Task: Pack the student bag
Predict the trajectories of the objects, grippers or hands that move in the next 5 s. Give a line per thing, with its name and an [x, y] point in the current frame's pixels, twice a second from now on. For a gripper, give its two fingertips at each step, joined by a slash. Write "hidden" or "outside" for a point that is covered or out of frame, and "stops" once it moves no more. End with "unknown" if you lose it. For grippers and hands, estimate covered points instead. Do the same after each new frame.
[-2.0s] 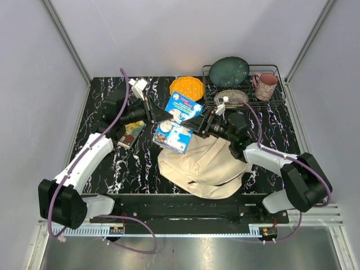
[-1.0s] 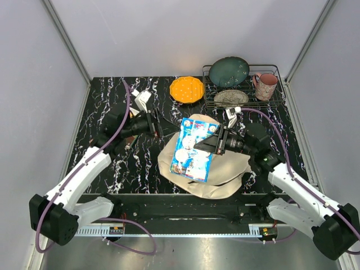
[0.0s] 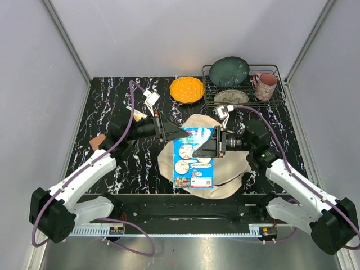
blue paperback book: [193, 157] [192, 156] [187, 147] [181, 131] [184, 131] [201, 130] [262, 138] [291, 148] [295, 153] [289, 156] [264, 159]
robot's left gripper: [188, 132]/[189, 133] [189, 138]/[190, 139] [179, 131]/[181, 131] [168, 119]/[169, 118] [173, 121]/[174, 119] [171, 126]/[179, 119] [200, 139]/[215, 148] [224, 158]/[238, 172] [231, 162]/[244, 175] [231, 167]/[233, 168] [208, 142]/[208, 142]
robot's right gripper: [193, 154]/[193, 154] [192, 154]/[192, 153] [196, 146]/[203, 147] [203, 147]/[208, 154] [196, 139]/[198, 145] [208, 139]/[209, 140] [263, 147]/[265, 151] [296, 158]/[297, 162] [295, 161]/[297, 165] [293, 164]/[295, 167] [265, 164]/[267, 167]

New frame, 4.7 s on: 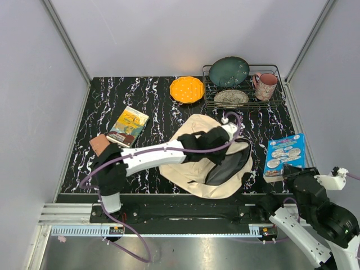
blue paperback book: [285, 157] [246, 162] [224, 161] [208, 154] [194, 144] [189, 140] hidden hidden hidden hidden hidden
cream fabric backpack: [205, 157] [204, 157] [201, 156] [198, 155] [189, 148] [183, 144] stops
green book: hidden [213, 161] [209, 161] [205, 160] [195, 153] [190, 149] hidden hidden hidden hidden hidden
robot's left gripper: [223, 157]/[224, 157] [203, 137]/[203, 137] [202, 134]/[202, 134] [201, 136]/[202, 136] [186, 120]/[186, 120] [184, 123]/[185, 123] [182, 125]/[191, 128] [129, 106]/[150, 104] [114, 111]/[132, 108] [109, 119]/[125, 115] [118, 122]/[130, 118]
robot's right gripper: [286, 165]/[288, 168] [249, 167]/[252, 170] [231, 168]/[234, 170] [212, 158]/[214, 160] [190, 136]/[192, 138] [193, 139]/[200, 149] [221, 145]/[226, 153] [216, 143]/[225, 149] [193, 146]/[200, 150] [204, 164]/[210, 169] [203, 163]/[210, 170]

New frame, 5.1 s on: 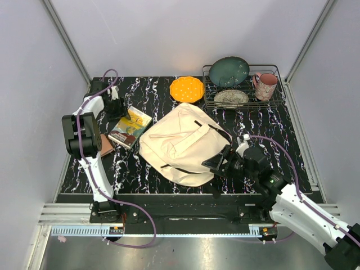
yellow illustrated paperback book: [130, 127] [135, 128] [141, 129] [138, 120] [131, 101] [160, 124] [186, 145] [187, 146] [187, 144] [191, 145] [187, 150]
robot's left gripper: [121, 121]/[130, 118] [129, 120]/[134, 118] [139, 122]/[140, 122] [139, 118]/[140, 117] [127, 93]/[128, 93] [169, 120]/[169, 120] [179, 136]/[179, 135] [181, 137]/[181, 136] [180, 137]/[181, 137] [170, 136]/[180, 133] [177, 129]/[187, 128]
robot's right gripper: [203, 163]/[210, 169] [205, 165]/[212, 171] [206, 166]/[213, 173] [207, 166]/[214, 173] [205, 163]/[213, 169] [203, 158]/[210, 164] [198, 155]/[205, 161] [192, 152]/[200, 158] [191, 151]/[193, 153] [198, 149]/[199, 150] [194, 154]/[195, 155]

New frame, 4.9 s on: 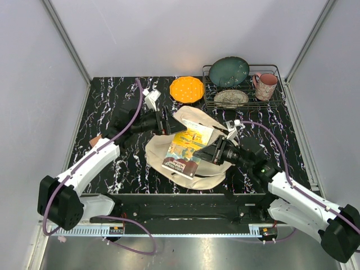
yellow illustrated paperback book: [187, 149] [188, 156] [197, 155] [205, 156] [206, 159] [207, 158] [205, 157] [195, 160] [194, 160] [182, 148] [164, 138]
robot's left gripper: [177, 128]/[187, 128] [182, 134]/[190, 133] [182, 134]/[189, 134] [176, 137]/[185, 137] [175, 140]/[185, 139] [175, 141]/[185, 140] [182, 134]/[189, 136] [186, 139]/[192, 143] [196, 146]/[197, 147] [184, 140]/[186, 140] [154, 130]/[156, 128]
robot's right gripper: [194, 154]/[196, 154] [193, 156]/[193, 157] [201, 154]/[201, 155] [207, 158]/[209, 160] [207, 156]/[213, 161] [209, 153]/[212, 155] [202, 156]/[204, 156] [194, 156]/[194, 156] [192, 157]/[192, 157] [196, 154]/[200, 155] [198, 152]/[202, 156]

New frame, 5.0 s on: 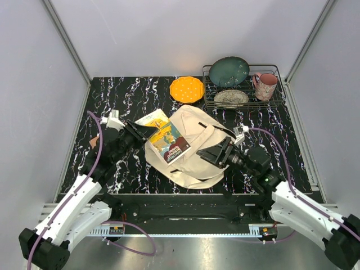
yellow illustrated paperback book: [163, 137] [164, 139] [165, 138] [170, 138] [224, 143] [271, 148] [282, 152] [282, 154] [279, 157] [269, 159] [256, 158]
robot's left gripper: [154, 130]/[156, 128] [155, 134]/[157, 131] [158, 133]/[159, 130] [157, 133]/[159, 127] [163, 127]/[177, 124] [201, 149]/[217, 160] [221, 159]/[235, 173] [215, 162]/[227, 174] [217, 165]/[217, 165] [209, 150]/[209, 150] [205, 153]/[205, 153]
robot's right gripper: [197, 152]/[201, 156] [184, 152]/[188, 157] [175, 147]/[178, 151] [176, 146]/[176, 147] [225, 147]/[227, 150] [272, 156]/[274, 160] [282, 159]/[283, 162] [280, 162]/[281, 166] [278, 164]/[279, 167] [270, 168]/[272, 171] [256, 166]/[258, 168]

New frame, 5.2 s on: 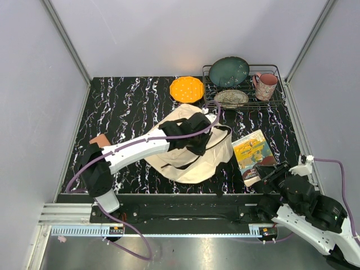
yellow illustrated paperback book: [255, 157] [255, 157] [255, 158] [236, 156] [211, 154] [205, 152] [203, 151] [199, 148] [189, 141] hidden [184, 135]
green book: hidden hidden [196, 152] hidden hidden hidden hidden [192, 153] [189, 153] stops
robot's left gripper: [204, 152]/[204, 152] [210, 157]/[211, 158] [204, 148]/[204, 148] [186, 127]/[186, 127] [186, 130]/[186, 130] [187, 131]/[187, 131] [191, 136]/[191, 136] [194, 138]/[194, 138] [195, 140]/[195, 140] [191, 138]/[191, 138] [189, 138]/[189, 138]
robot's right gripper: [256, 166]/[258, 168] [256, 166]/[258, 168] [256, 166]/[258, 169] [224, 165]/[227, 167] [209, 164]/[211, 165] [210, 167]/[211, 169] [204, 161]/[206, 163] [203, 154]/[205, 156] [187, 140]/[189, 142] [179, 138]/[187, 146] [202, 146]/[214, 154]

